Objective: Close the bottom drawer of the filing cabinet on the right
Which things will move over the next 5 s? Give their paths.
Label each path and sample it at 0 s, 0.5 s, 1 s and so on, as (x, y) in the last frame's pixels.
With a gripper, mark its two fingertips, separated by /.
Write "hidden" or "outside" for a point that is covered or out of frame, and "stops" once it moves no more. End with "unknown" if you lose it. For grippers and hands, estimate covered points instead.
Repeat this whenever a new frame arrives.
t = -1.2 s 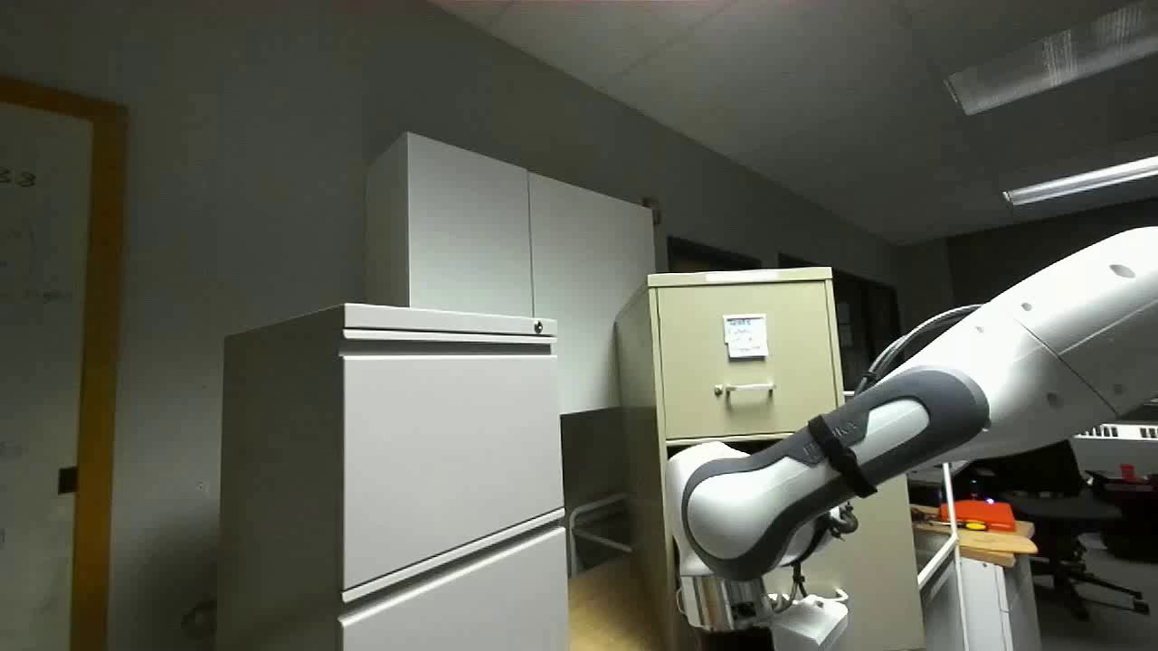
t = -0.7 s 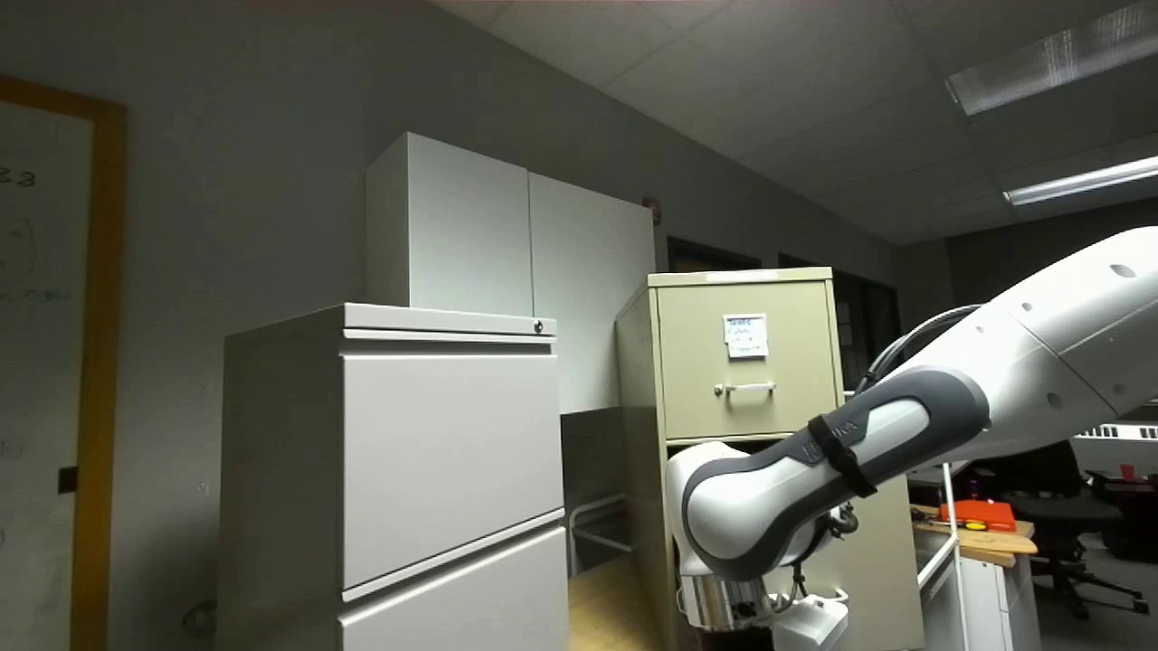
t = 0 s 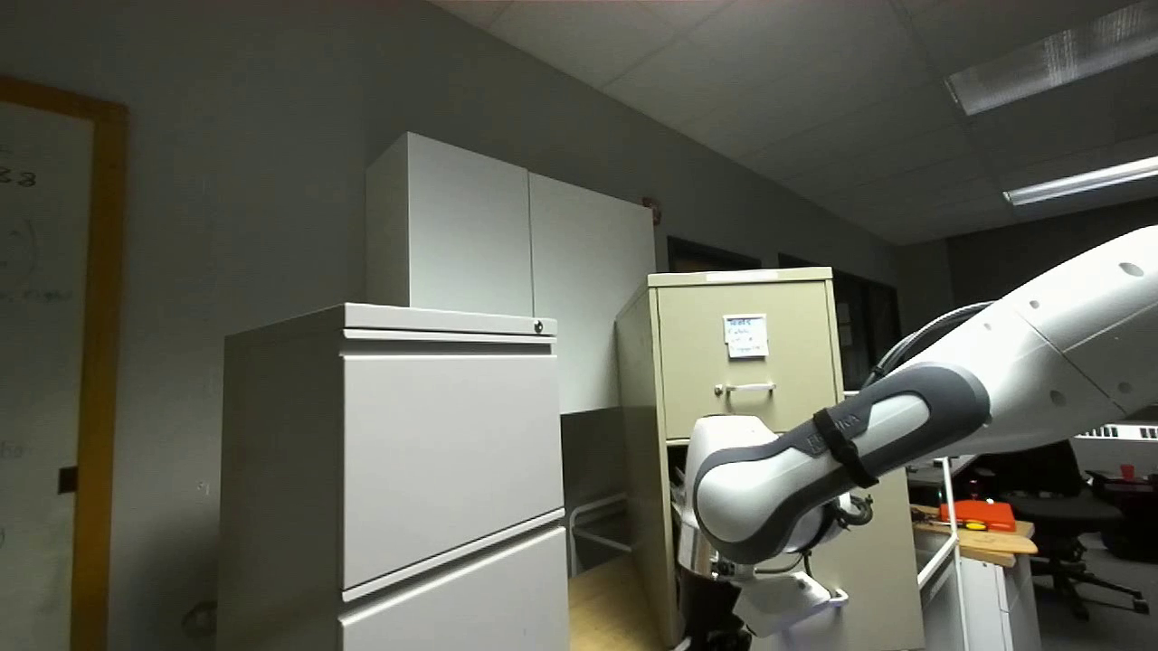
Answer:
beige filing cabinet drawer: (796, 557) (796, 557) (796, 557) (794, 556) (789, 551) (782, 544) (775, 536) stops
gripper: outside outside (746, 606)/(746, 606) (742, 602)/(741, 602) (729, 590)/(728, 590) (709, 579)/(708, 579) (701, 571)/(701, 571) (697, 570)/(697, 570) (659, 535)/(658, 535) (705, 510)/(705, 510) (716, 507)/(715, 507)

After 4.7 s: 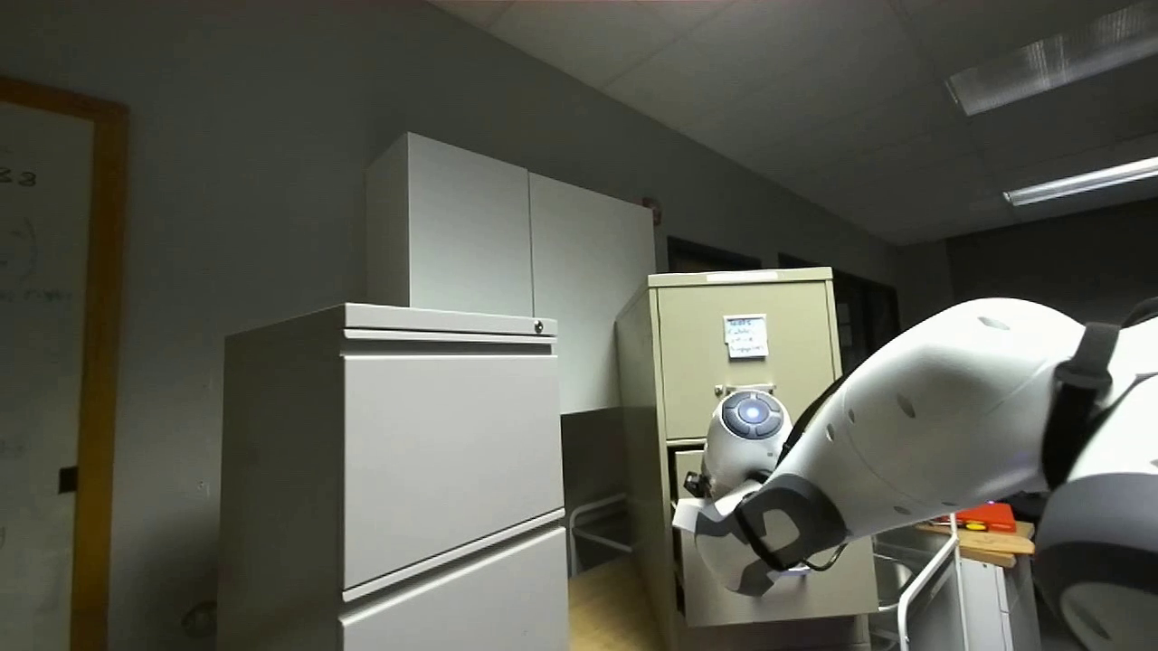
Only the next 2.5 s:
gripper: (717, 508)/(716, 508) (712, 508)/(712, 508) (707, 508)/(706, 508) (706, 506)/(706, 506) (700, 504)/(699, 504) (680, 516)/(680, 516)

